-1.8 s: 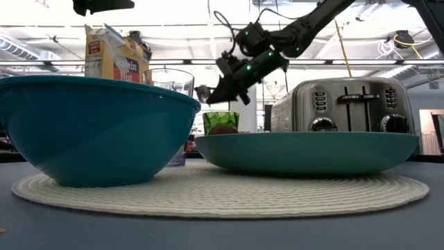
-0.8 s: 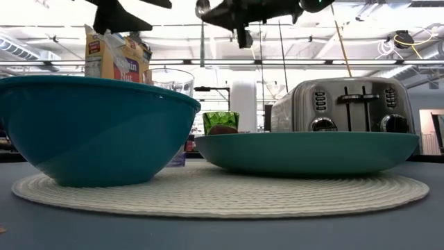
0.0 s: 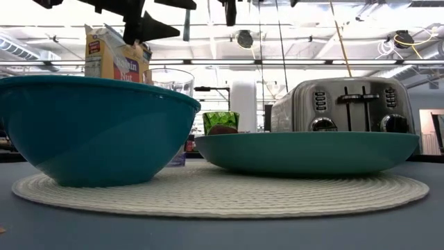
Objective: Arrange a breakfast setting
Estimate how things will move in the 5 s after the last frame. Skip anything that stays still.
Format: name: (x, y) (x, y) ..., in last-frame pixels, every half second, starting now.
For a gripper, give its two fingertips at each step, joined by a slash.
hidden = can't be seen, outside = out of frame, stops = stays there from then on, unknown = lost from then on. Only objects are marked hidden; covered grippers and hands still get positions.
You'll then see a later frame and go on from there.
spoon with teal handle: (188, 8) (186, 6) (186, 7) (186, 7) (184, 4) hidden hidden (57, 40) hidden hidden (37, 162)
robot's left gripper: (179, 33)/(193, 7) (184, 24)/(190, 10) (187, 17)/(189, 12) (187, 16)/(188, 13) (186, 12)/(187, 9) outside outside (45, 64)/(48, 60) (7, 141)/(12, 137) outside outside/(7, 171)

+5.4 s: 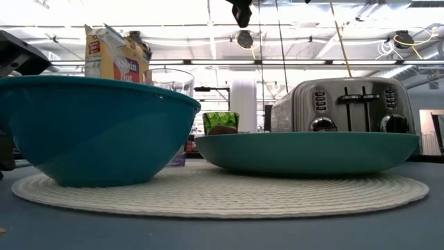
robot's left gripper: outside/(8, 171) outside/(3, 173) outside/(7, 170) outside/(0, 152) outside (118, 21)/outside outside (100, 8)/outside (105, 28)/(102, 20) (108, 40)/(108, 35) (112, 59)/(113, 56)
robot's right gripper: outside outside outside outside outside outside outside outside outside outside outside/(338, 11)

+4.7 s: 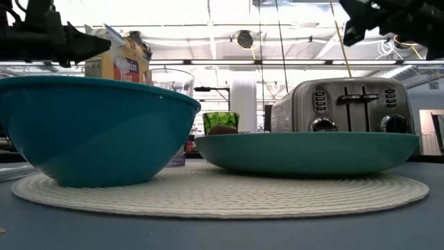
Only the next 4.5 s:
robot's left gripper: (110, 47)/(111, 43) (112, 63)/(113, 60) stops
robot's right gripper: outside (350, 10)/(338, 22) (357, 17)/(345, 28) (349, 53)/(342, 61) (344, 58)/(336, 66) (354, 54)/(344, 65) (350, 65)/(342, 73) (351, 70)/(342, 77) stops

